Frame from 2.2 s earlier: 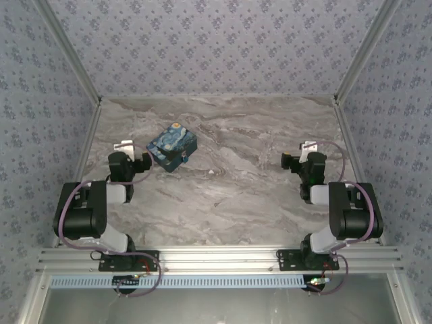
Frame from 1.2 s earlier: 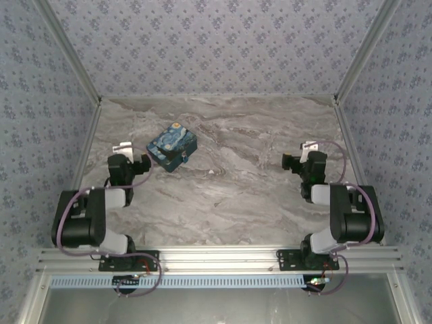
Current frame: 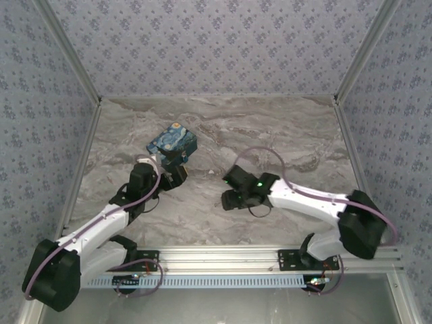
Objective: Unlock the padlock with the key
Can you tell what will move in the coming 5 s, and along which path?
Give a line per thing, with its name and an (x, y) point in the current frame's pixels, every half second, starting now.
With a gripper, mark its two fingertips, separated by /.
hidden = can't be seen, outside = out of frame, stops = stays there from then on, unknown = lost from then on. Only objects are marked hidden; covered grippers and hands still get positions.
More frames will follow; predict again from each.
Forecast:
robot's left gripper: (167, 177)/(184, 170) (167, 176)/(184, 169) (167, 176)/(184, 169) (166, 177)/(183, 170) (166, 177)/(183, 170) (167, 176)/(183, 168) (183, 177)/(189, 163) (191, 172)/(190, 157) (196, 171)/(195, 157) (196, 167)/(194, 156) (195, 166)/(194, 159)
robot's right gripper: (227, 203)/(242, 200) (214, 205)/(222, 204) (212, 204)/(217, 202) (213, 204)/(219, 203) (215, 204)/(217, 203) (225, 199)/(225, 199) (224, 182)/(225, 181) (212, 169)/(212, 169) (195, 165)/(195, 165) stops

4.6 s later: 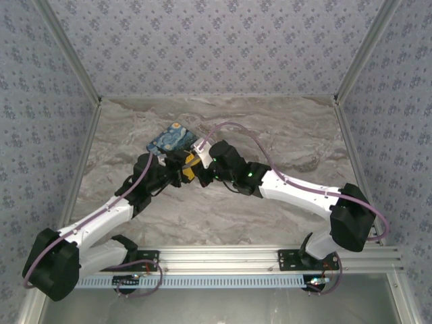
robot's left gripper: (196, 167)/(194, 156) (195, 166)/(194, 159) (195, 163)/(195, 163) (192, 160)/(192, 160) (185, 143)/(185, 143) (171, 150)/(173, 148) (168, 152)/(171, 150) (167, 152)/(169, 150) (166, 153)/(168, 150) (173, 149)/(181, 146) (190, 144)/(202, 150)
robot's right gripper: (192, 166)/(193, 166) (195, 167)/(195, 167) (196, 168)/(196, 168) (201, 164)/(202, 163) (211, 161)/(211, 161) (224, 174)/(230, 172) (225, 183)/(231, 181) (226, 187)/(230, 186) (226, 187)/(227, 187) (224, 161)/(224, 161) (225, 141)/(226, 141)

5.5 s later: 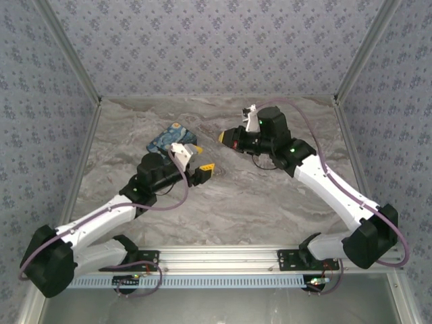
small silver key: hidden hidden hidden hidden hidden hidden (198, 166) hidden hidden (194, 153) (195, 153)
robot's left gripper: (203, 151)/(214, 164) (205, 146)/(216, 158) (204, 147)/(209, 145) (205, 163)/(204, 151) (206, 169)/(203, 157) (205, 167)/(203, 157) (205, 166)/(203, 158) (203, 163)/(203, 163) (197, 161)/(197, 161) (192, 141)/(192, 141) (197, 139)/(197, 139)
robot's right gripper: (220, 138)/(221, 139) (221, 141)/(222, 141) (222, 143)/(222, 143) (216, 147)/(216, 147) (207, 154)/(207, 154) (202, 159)/(202, 159) (200, 164)/(200, 164) (200, 165)/(201, 165) (205, 165)/(208, 166) (203, 157)/(207, 158) (199, 157)/(202, 157)

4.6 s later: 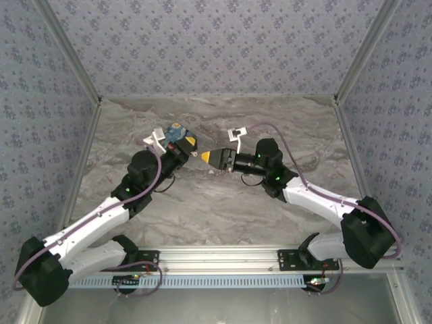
small silver key: (194, 153) (196, 153) (197, 153) (197, 153) (198, 155) (200, 160) (202, 166) (203, 170) hidden hidden (211, 148)
robot's left gripper: (193, 140)/(193, 140) (198, 140)/(198, 140) (198, 139)/(198, 139) (198, 139)/(198, 139) (198, 141)/(198, 141) (183, 146)/(186, 140) (194, 163)/(196, 155) (202, 166)/(203, 159) (203, 163)/(203, 163) (200, 151)/(200, 151) (209, 138)/(209, 138)
robot's right gripper: (203, 156)/(206, 156) (199, 157)/(201, 157) (199, 156)/(200, 156) (199, 155)/(200, 155) (200, 156)/(200, 156) (214, 165)/(215, 165) (209, 173)/(210, 172) (207, 172)/(207, 171) (206, 169)/(206, 168) (214, 169)/(222, 156) (216, 156)/(221, 148)

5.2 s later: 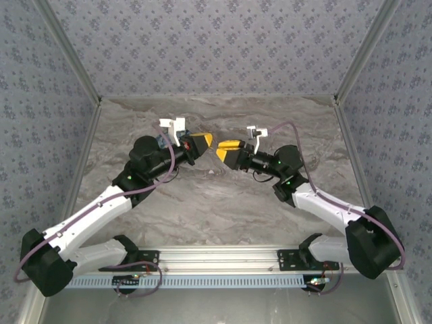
blue Starry Night box: (172, 146) (172, 146) (172, 146) (172, 146) (172, 146) (172, 146) (173, 146) (180, 149) (197, 155) (208, 159) (215, 163)
small blue padlock: hidden hidden hidden hidden (185, 158) (185, 158) (186, 157) (188, 160) (194, 168) hidden hidden
robot's left gripper: (211, 136)/(211, 136) (213, 137)/(213, 137) (213, 137)/(213, 137) (213, 136)/(213, 136) (203, 137)/(217, 141) (174, 138)/(194, 134) (184, 138)/(204, 136) (187, 139)/(207, 137) (202, 151)/(222, 153) (220, 170)/(241, 175) (227, 174)/(247, 179)
robot's right gripper: (217, 151)/(219, 146) (214, 150)/(215, 146) (212, 148)/(213, 147) (212, 149)/(212, 148) (218, 152)/(218, 152) (241, 170)/(242, 170) (246, 174)/(247, 174) (248, 175)/(248, 175) (257, 172)/(257, 173) (268, 174)/(268, 174) (270, 177)/(270, 177)

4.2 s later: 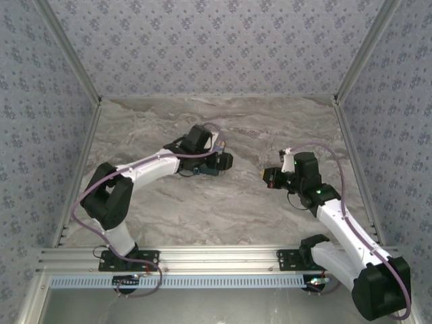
blue Starry Night box: (205, 157) (211, 161) (218, 165) (223, 167) stops
robot's left gripper: (209, 159)/(229, 162) (226, 174)/(246, 179) (223, 168)/(243, 173) (197, 174)/(216, 181) (197, 182)/(210, 187) (201, 183)/(213, 188) (204, 179)/(216, 186) (205, 182)/(216, 190) (207, 181)/(216, 187) (212, 181)/(216, 184) (213, 181)/(216, 183)
robot's right gripper: (263, 173)/(263, 173) (269, 177)/(270, 177) (267, 177)/(268, 177) (249, 179)/(250, 179) (236, 171)/(236, 171) (231, 171)/(231, 171) (232, 171)/(232, 171) (231, 169)/(231, 170) (230, 169)/(230, 169) (230, 169)/(230, 169) (234, 162)/(234, 162)

